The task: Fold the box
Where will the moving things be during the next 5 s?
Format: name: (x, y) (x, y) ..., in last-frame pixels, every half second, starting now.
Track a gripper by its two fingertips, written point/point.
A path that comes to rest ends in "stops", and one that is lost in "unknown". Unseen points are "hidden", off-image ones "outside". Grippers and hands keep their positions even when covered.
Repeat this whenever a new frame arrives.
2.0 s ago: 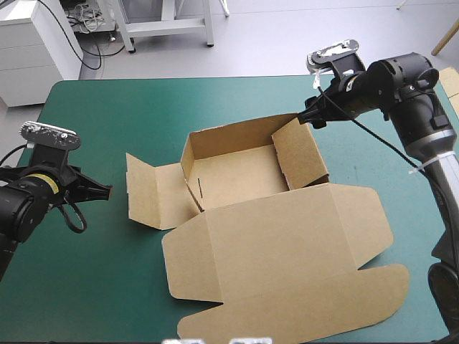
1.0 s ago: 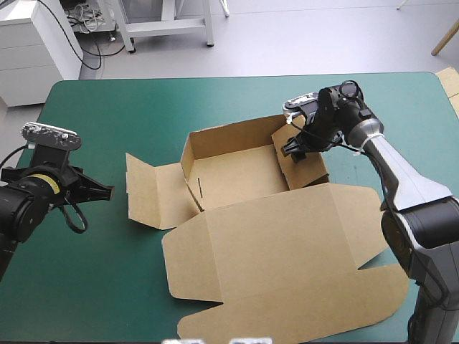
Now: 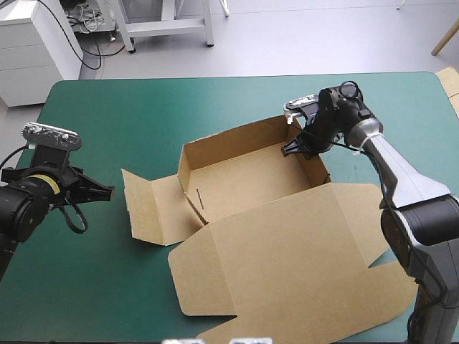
brown cardboard box: (275, 234) (298, 207) (316, 186) (304, 183) (287, 180) (287, 179) (290, 180) (294, 180) (293, 182) (291, 180) (291, 170)
left gripper: (80, 181)/(105, 191) (82, 182)/(106, 193) (90, 183)/(112, 194) (101, 175)/(114, 181) (127, 172)/(133, 177) (145, 165)/(150, 171) (161, 156)/(166, 164) (176, 147)/(181, 158) (175, 140)/(185, 146) (190, 134)/(196, 147) (200, 127)/(206, 136)
right gripper: (306, 157)/(311, 155) (348, 132)/(353, 130) (381, 113)/(386, 110) (376, 112)/(381, 110) (370, 109)/(375, 107) (362, 107)/(367, 105) (353, 106)/(358, 104) (343, 105)/(348, 103) (332, 106)/(337, 104) (332, 105)/(337, 103) (335, 98)/(340, 96)

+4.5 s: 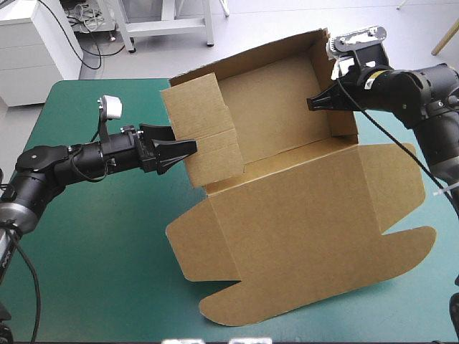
brown cardboard box: (291, 180) (291, 169) (292, 159) (291, 153) (286, 171) (277, 208) (272, 226) (271, 228) (269, 227) (268, 220) (268, 219)
left gripper: (191, 134)/(196, 147) (201, 127)/(206, 136) (210, 120)/(215, 125) (209, 115)/(214, 117) (204, 120)/(209, 121) (205, 138)/(210, 138) (205, 151)/(212, 153) (201, 153)/(217, 158) (195, 151)/(219, 159) (181, 136)/(207, 143) (157, 122)/(184, 130)
right gripper: (332, 105)/(337, 102) (335, 98)/(340, 96) (338, 92)/(343, 89) (342, 89)/(347, 87) (338, 100)/(343, 99) (325, 126)/(330, 125) (318, 146)/(325, 144) (306, 154)/(327, 149) (299, 157)/(329, 149) (305, 143)/(335, 136) (313, 134)/(342, 128)

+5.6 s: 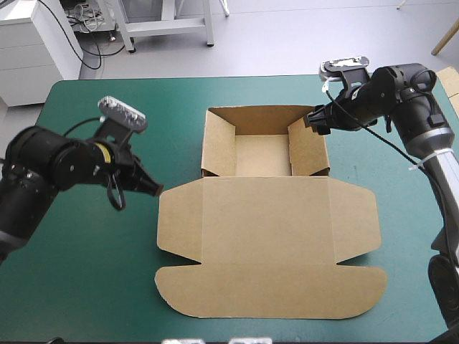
brown cardboard box: (268, 219) (268, 219) (268, 219) (287, 215) (308, 210) (369, 196) (394, 193) (396, 193) (399, 196) stops
left gripper: (126, 173)/(149, 189) (116, 249)/(138, 269) (115, 262)/(136, 283) (116, 261)/(137, 282) (118, 259)/(138, 281) (118, 259)/(138, 281) (118, 259)/(138, 281) (118, 259)/(138, 281) (118, 259)/(138, 281) (118, 260)/(138, 282) (124, 257)/(142, 278)
right gripper: (319, 134)/(348, 127) (311, 139)/(340, 132) (302, 152)/(331, 145) (320, 143)/(337, 138) (341, 133)/(346, 132) (432, 135)/(437, 135) (458, 142)/(458, 143) (458, 144)/(458, 146) (458, 137)/(458, 143) (458, 121)/(458, 126) (407, 132)/(419, 130)

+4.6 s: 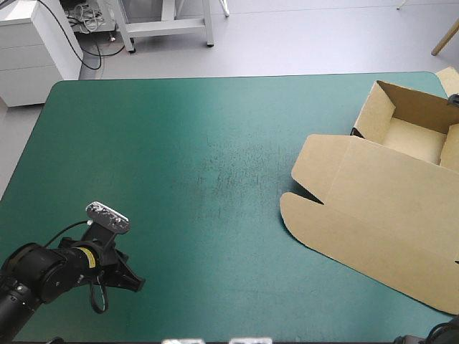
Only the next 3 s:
left gripper: (118, 260)/(138, 282) (125, 256)/(142, 278) (131, 255)/(145, 278) (129, 266)/(141, 293) (127, 278)/(136, 309) stops
right gripper: (458, 119)/(458, 125) (401, 133)/(415, 131) (352, 156)/(377, 146) (352, 222)/(372, 204) (351, 288)/(367, 262) (351, 292)/(366, 266) (351, 292)/(366, 266)

